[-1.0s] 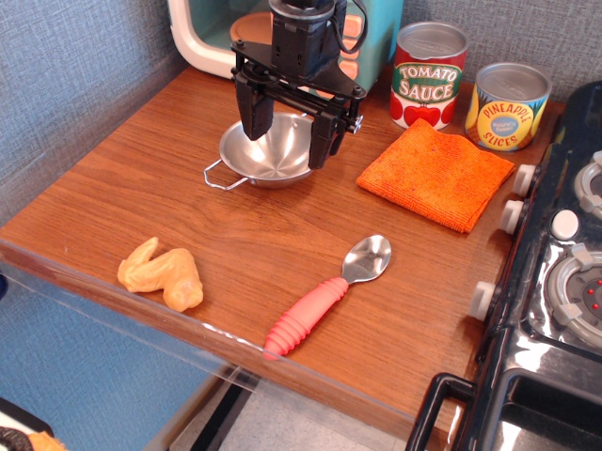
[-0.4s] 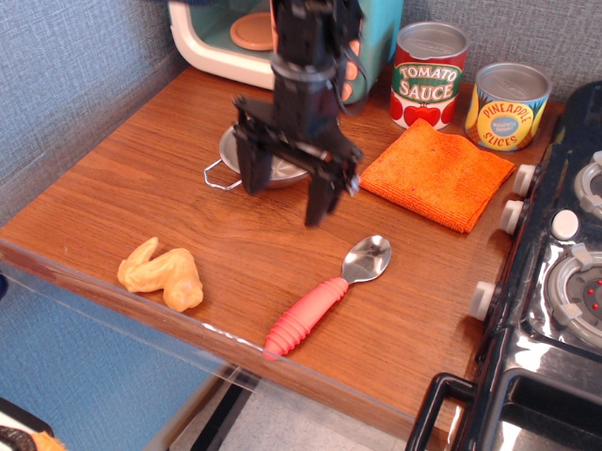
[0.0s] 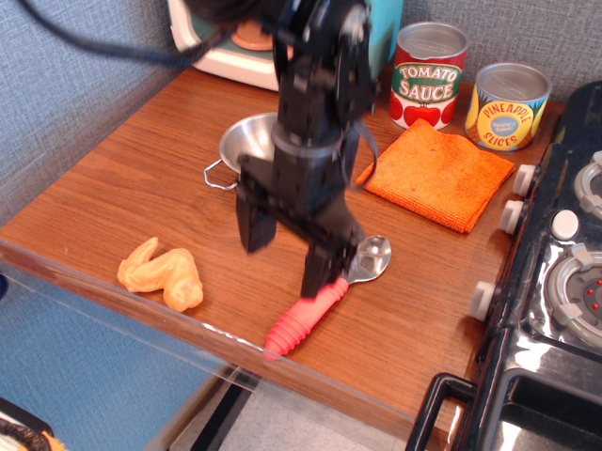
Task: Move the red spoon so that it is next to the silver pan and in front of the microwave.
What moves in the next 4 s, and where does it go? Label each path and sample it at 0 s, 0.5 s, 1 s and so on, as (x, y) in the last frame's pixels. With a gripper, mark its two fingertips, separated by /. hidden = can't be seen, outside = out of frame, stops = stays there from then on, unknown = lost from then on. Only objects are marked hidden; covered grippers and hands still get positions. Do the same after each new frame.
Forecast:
red-handled spoon: (325, 295) (325, 295) (325, 295) (325, 283) (340, 237) (261, 135) (195, 109) (182, 125) (169, 145)
black robot gripper: (253, 251)/(310, 297) (266, 294)/(321, 345) (275, 316)/(316, 351) (279, 309)/(311, 332) (291, 264)/(325, 284) (223, 163)/(254, 175) (161, 133)/(189, 143) (143, 139)/(173, 153) (123, 134)/(172, 155)

